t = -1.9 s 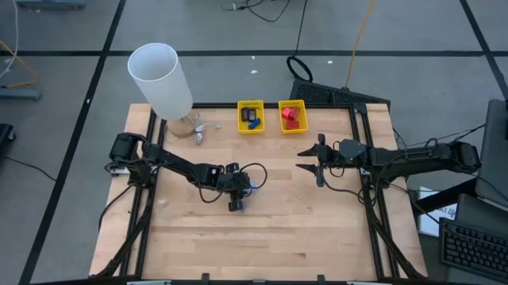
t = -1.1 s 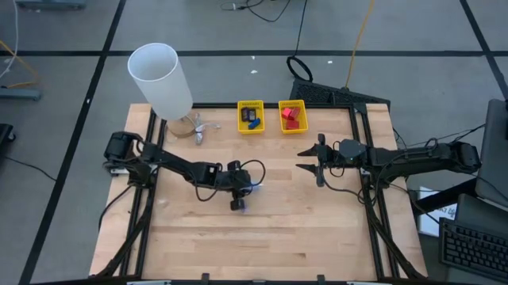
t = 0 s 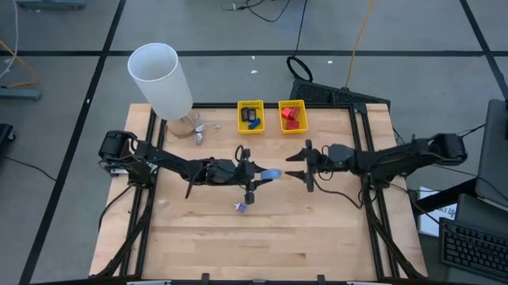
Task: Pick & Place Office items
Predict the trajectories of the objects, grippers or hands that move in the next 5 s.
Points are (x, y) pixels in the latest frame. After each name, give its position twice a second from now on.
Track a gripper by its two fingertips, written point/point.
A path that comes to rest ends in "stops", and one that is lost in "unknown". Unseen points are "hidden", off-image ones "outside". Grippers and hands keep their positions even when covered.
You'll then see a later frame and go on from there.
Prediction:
light blue bottle: (270, 174) (271, 173) (270, 174) (270, 175) (270, 175) (270, 176) (277, 165) (287, 149) (294, 137) (302, 120) (303, 118)
robot's left gripper: (272, 172)/(273, 179) (272, 171)/(273, 178) (271, 172)/(272, 179) (271, 172)/(272, 179) (271, 172)/(272, 180) (270, 169)/(272, 182) (253, 164)/(255, 176) (251, 158)/(252, 168) (243, 152)/(245, 159) (242, 149)/(245, 157) (241, 145)/(245, 155)
robot's right gripper: (285, 171)/(285, 160) (278, 181)/(276, 165) (272, 184)/(271, 168) (272, 182)/(271, 171) (272, 179)/(271, 173) (272, 180)/(271, 174) (276, 173)/(276, 166) (287, 153)/(290, 147) (293, 139)/(296, 134) (299, 124)/(303, 121) (300, 120)/(304, 117)

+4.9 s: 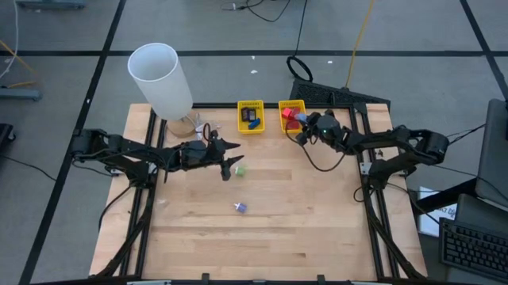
light blue bottle: (302, 118) (303, 116) (303, 116) (302, 117) (301, 118) (299, 119) (298, 120) (298, 120) (291, 123) stops
robot's right gripper: (300, 121)/(304, 117) (301, 120)/(305, 116) (301, 120)/(305, 116) (301, 120)/(305, 116) (298, 122)/(304, 117) (291, 130)/(297, 124) (299, 116)/(307, 111) (302, 116)/(309, 111) (292, 121)/(298, 115) (286, 127)/(290, 121) (288, 124)/(293, 117)

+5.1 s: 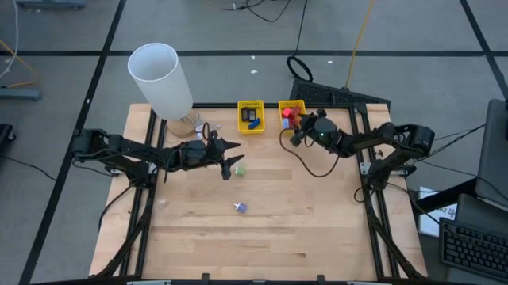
small green and white bottle: (240, 171) (240, 171) (240, 171) (240, 171) (240, 171) (240, 171) (240, 171) (240, 171) (240, 172) (246, 169) (256, 163)
robot's left gripper: (241, 145)/(245, 155) (241, 144)/(245, 155) (241, 144)/(245, 154) (241, 144)/(245, 154) (241, 145)/(245, 154) (236, 157)/(241, 166) (238, 160)/(242, 175) (239, 167)/(241, 180) (240, 170)/(241, 178) (245, 168)/(247, 175) (257, 160)/(259, 168)
robot's right gripper: (290, 121)/(296, 115) (282, 128)/(287, 121) (291, 115)/(296, 110) (302, 112)/(308, 108) (294, 135)/(296, 129) (297, 153)/(297, 146) stops

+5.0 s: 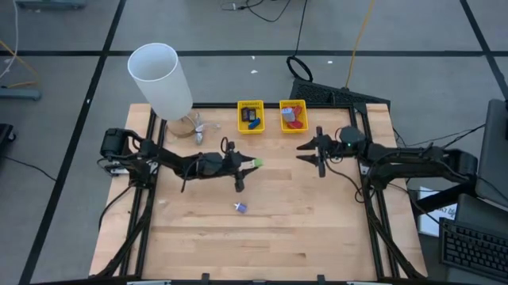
small green and white bottle: (256, 163) (261, 162) (268, 163) (270, 165) (271, 169) (271, 169) (276, 166) (281, 164) (286, 158) (294, 143) (302, 129)
robot's left gripper: (257, 160)/(259, 168) (261, 159)/(263, 166) (267, 158)/(269, 166) (270, 163)/(271, 170) (271, 165)/(272, 173) (271, 165)/(272, 173) (270, 165)/(272, 173) (248, 156)/(250, 172) (230, 154)/(233, 169) (214, 154)/(216, 168) (206, 150)/(210, 163)
robot's right gripper: (296, 155)/(296, 148) (289, 162)/(289, 155) (282, 168)/(282, 155) (274, 172)/(274, 159) (273, 175)/(272, 162) (273, 173)/(272, 164) (273, 172)/(272, 165) (277, 168)/(276, 162) (287, 162)/(287, 155) (294, 148)/(295, 142) (300, 133)/(304, 129)

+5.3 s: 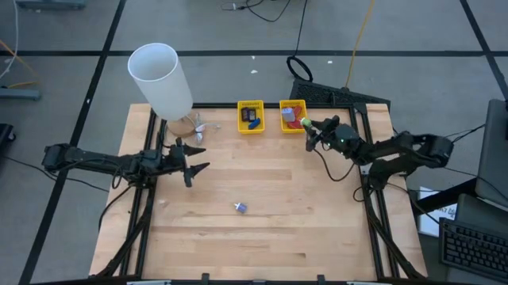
small purple and white bottle: (240, 207) (240, 207) (240, 207) (240, 207) (240, 207) (240, 208) (239, 208) hidden hidden hidden (227, 198)
robot's left gripper: (206, 150)/(210, 163) (206, 150)/(210, 162) (206, 150)/(210, 162) (207, 152)/(210, 162) (217, 170)/(217, 182) (247, 201)/(244, 213) (241, 205)/(240, 214) (238, 203)/(237, 211) (232, 196)/(233, 210) (223, 198)/(224, 211) (224, 195)/(225, 204)
robot's right gripper: (303, 125)/(307, 122) (298, 124)/(304, 119) (292, 127)/(299, 120) (286, 151)/(284, 141) (286, 162)/(282, 151) stops

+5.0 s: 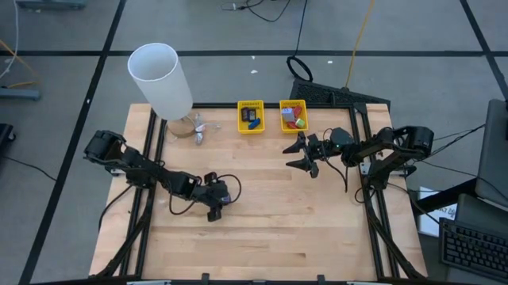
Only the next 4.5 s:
small purple and white bottle: (225, 199) (243, 190) (254, 185) (260, 185) (264, 185) hidden hidden (252, 189) stops
robot's left gripper: (223, 195)/(225, 204) (242, 188)/(244, 196) (257, 185)/(257, 191) (260, 185)/(260, 190) (266, 183)/(266, 188) (265, 183)/(265, 187) (259, 184)/(260, 188) (249, 180)/(252, 194) (253, 180)/(256, 193) (250, 185)/(252, 195)
robot's right gripper: (286, 163)/(282, 152) (282, 167)/(280, 154) (266, 180)/(264, 165) (265, 191)/(263, 177) (263, 193)/(260, 180) (262, 189)/(261, 184) (262, 185)/(262, 180) (261, 181)/(261, 173) stops

